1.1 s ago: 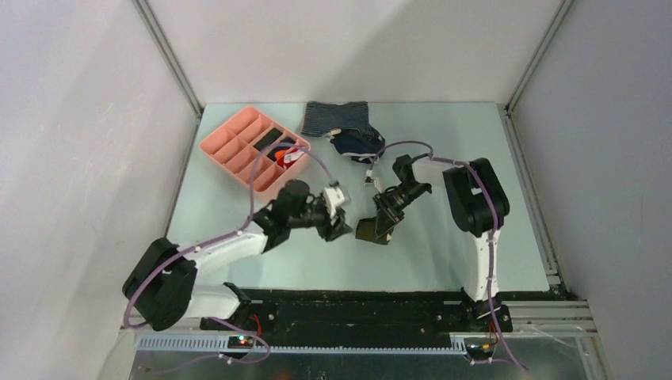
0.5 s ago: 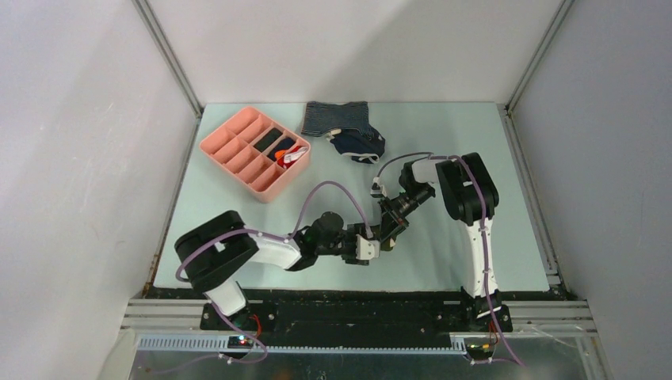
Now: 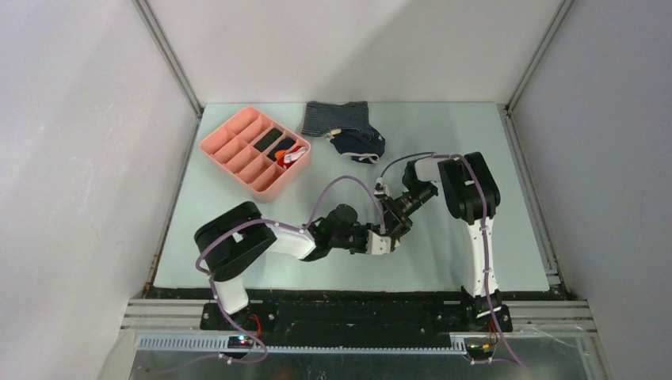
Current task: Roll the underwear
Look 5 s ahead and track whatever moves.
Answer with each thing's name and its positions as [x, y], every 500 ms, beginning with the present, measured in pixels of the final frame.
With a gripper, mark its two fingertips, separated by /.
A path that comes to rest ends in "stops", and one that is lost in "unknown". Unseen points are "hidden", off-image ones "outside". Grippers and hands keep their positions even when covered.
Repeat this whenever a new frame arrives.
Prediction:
olive green underwear: [383, 237] [386, 237] [380, 233] [369, 232] [362, 221] [367, 193] [361, 176] [355, 177] [352, 177] [341, 169] [298, 164]
robot's left gripper: [380, 241]/[380, 242] [379, 239]/[379, 239] [375, 237]/[375, 237] [372, 238]/[372, 238] [350, 226]/[355, 232] [340, 170]/[346, 168] [341, 176]/[350, 169] [345, 178]/[355, 170] [353, 178]/[360, 168] [355, 165]/[356, 163] [302, 136]/[306, 138]
robot's right gripper: [381, 241]/[385, 243] [411, 196]/[426, 183] [390, 253]/[391, 229] [384, 253]/[381, 232] [380, 227]/[380, 226] [375, 201]/[376, 200] [369, 179]/[370, 178] [362, 180]/[363, 180] [354, 185]/[355, 184] [342, 187]/[352, 181] [390, 180]/[405, 171]

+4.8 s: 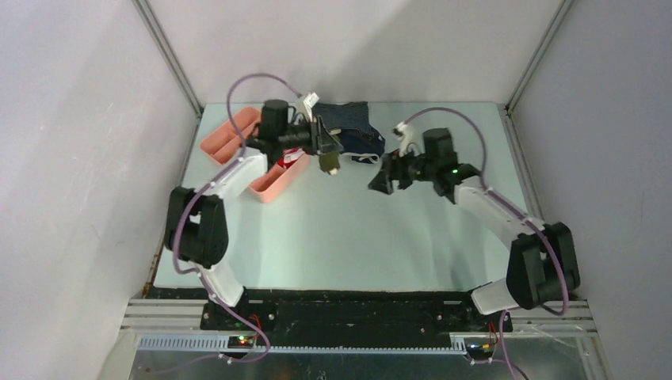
olive green underwear: [329, 158] [260, 170] [264, 173] [264, 174] [268, 184] [270, 186] stops
robot's left gripper: [339, 147]/[342, 147] [273, 156]/[277, 158] [275, 160]/[278, 162] [274, 162]/[278, 164] [280, 183]/[284, 184] [279, 177]/[291, 180] [267, 169]/[284, 174] [269, 177]/[271, 178] [276, 185]/[276, 185] [273, 189]/[279, 189] [247, 169]/[274, 172]
robot's right gripper: [369, 186]/[383, 177] [394, 187]/[409, 178] [395, 190]/[410, 181] [396, 190]/[410, 182] [396, 190]/[410, 183] [395, 191]/[410, 183] stops

